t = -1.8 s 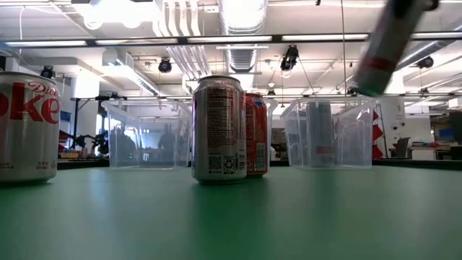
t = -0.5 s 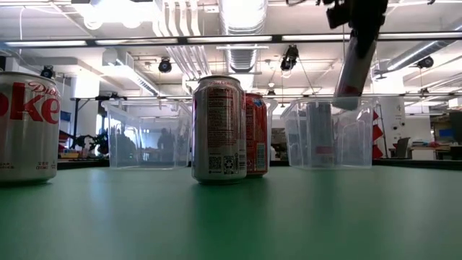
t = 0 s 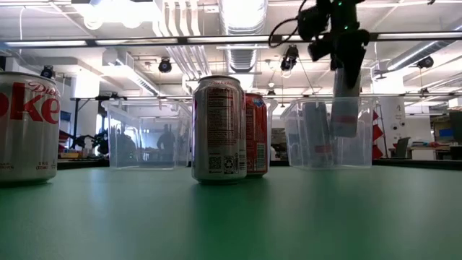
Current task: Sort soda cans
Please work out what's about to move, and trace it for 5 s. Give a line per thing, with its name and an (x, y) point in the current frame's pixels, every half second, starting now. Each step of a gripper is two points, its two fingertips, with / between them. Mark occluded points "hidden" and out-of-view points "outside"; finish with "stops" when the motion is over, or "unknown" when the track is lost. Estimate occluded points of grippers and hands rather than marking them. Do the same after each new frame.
white Celsius can: (346, 99) (341, 121) (344, 127) (346, 134) stops
left gripper: outside outside outside outside (73, 25)/(107, 32) (44, 43)/(62, 44) (0, 64)/(20, 51) (0, 74)/(13, 76) (0, 74)/(5, 73) stops
right gripper: (351, 88)/(344, 90) (344, 105)/(336, 106) (342, 95)/(336, 94) (340, 85)/(336, 81) (279, 28)/(284, 42) (206, 3)/(213, 13) (167, 16)/(191, 40) (158, 13)/(183, 36) (160, 12)/(186, 34) (166, 17)/(190, 37) (175, 24)/(197, 42)

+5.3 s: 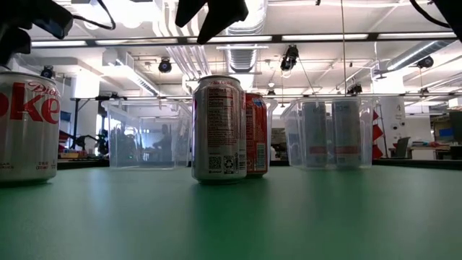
white Celsius can: hidden hidden hidden (92, 22) (181, 10) (246, 5) (263, 3) (266, 2) (263, 3) (261, 3) hidden
left gripper: (0, 77)/(4, 72) (0, 79)/(7, 77) (0, 88)/(17, 85) outside outside outside outside outside outside outside outside

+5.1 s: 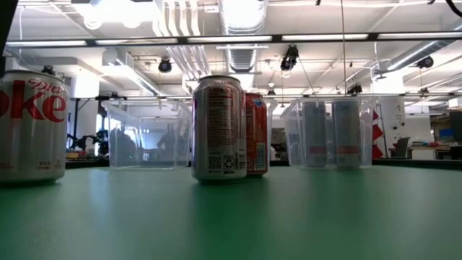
white Celsius can: hidden hidden hidden hidden hidden hidden (219, 5) (219, 5) (243, 20) (282, 47) (305, 84)
right gripper: outside outside outside outside outside outside outside outside outside (278, 28)/(298, 31) (298, 67)/(316, 66)

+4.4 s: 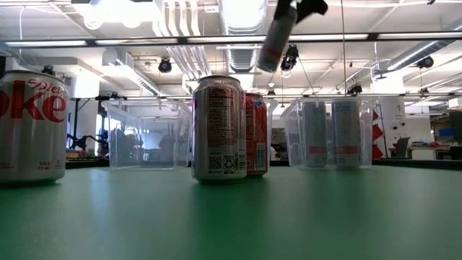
white Celsius can: (277, 39) (300, 77) (319, 109) (322, 121) (326, 131) (328, 134) stops
right gripper: (274, 20)/(295, 25) (294, 60)/(312, 59) (311, 93)/(327, 89) (312, 104)/(330, 101) (311, 114)/(337, 114) (311, 109)/(335, 110) (296, 66)/(313, 74) (261, 8)/(274, 26) (257, 0)/(269, 17) (258, 6)/(272, 23) (259, 10)/(273, 25)

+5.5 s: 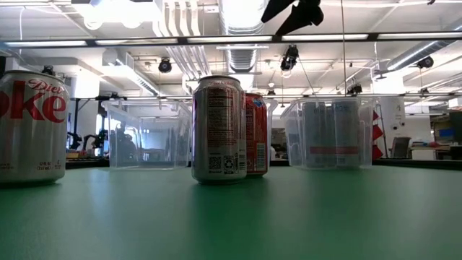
white Celsius can: hidden hidden hidden hidden hidden (137, 9) hidden hidden (274, 22) (239, 53) (224, 71)
right gripper: (262, 22)/(276, 36) (262, 22)/(276, 37) (259, 22)/(272, 37) (256, 21)/(269, 37) (253, 19)/(266, 35) (248, 7)/(257, 22) outside outside outside outside outside

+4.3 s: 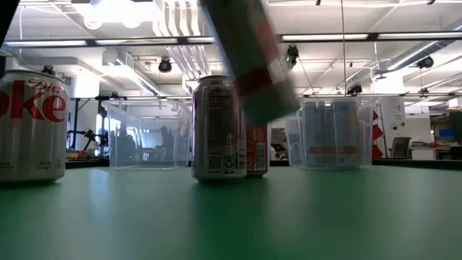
white Celsius can: (245, 46) (230, 64) (215, 82) (205, 92) (204, 92) (204, 92) (204, 92) (204, 92) (219, 68) (243, 27) (278, 41)
right gripper: outside outside outside outside outside outside outside (183, 33)/(243, 42) outside outside (287, 49)/(306, 46)

